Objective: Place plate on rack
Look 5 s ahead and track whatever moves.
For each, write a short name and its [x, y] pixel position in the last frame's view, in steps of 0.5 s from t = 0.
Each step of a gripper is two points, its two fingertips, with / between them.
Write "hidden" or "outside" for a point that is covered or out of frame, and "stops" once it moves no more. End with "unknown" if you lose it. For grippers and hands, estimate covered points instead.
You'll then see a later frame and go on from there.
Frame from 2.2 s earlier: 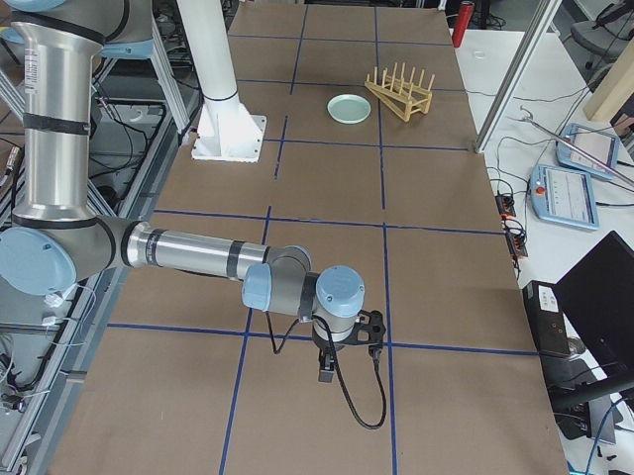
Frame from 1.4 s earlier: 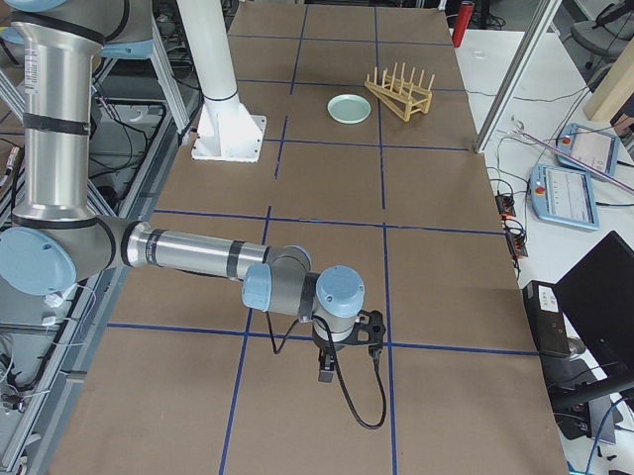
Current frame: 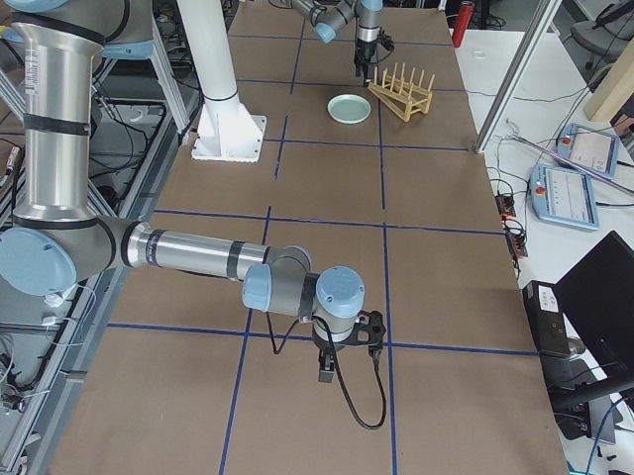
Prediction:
pale green plate: [349, 109] [349, 109] [349, 109] [349, 109] [350, 109] [356, 91] [376, 69] [403, 46] [415, 45] [421, 49] [427, 50]
right gripper: [366, 85]/[359, 77] [361, 99]/[356, 91] [357, 112]/[354, 104] [353, 126]/[352, 118] [356, 122]/[355, 118] [364, 95]/[362, 92] [385, 62]/[382, 62] [410, 28]/[408, 31] [422, 25]/[419, 28] [427, 29]/[424, 32] [431, 31]/[428, 34]

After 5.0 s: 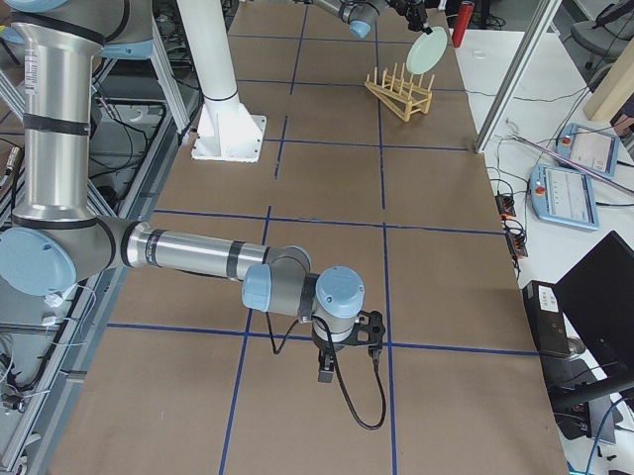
pale green plate: [427, 50] [424, 58] [422, 66] [420, 71] [418, 75] stops
right gripper: [431, 31]/[428, 34] [428, 38]/[425, 41] [426, 46]/[423, 49] [424, 52]/[421, 55] [423, 54]/[419, 59] [423, 50]/[416, 61] [419, 37]/[411, 47] outside outside outside outside

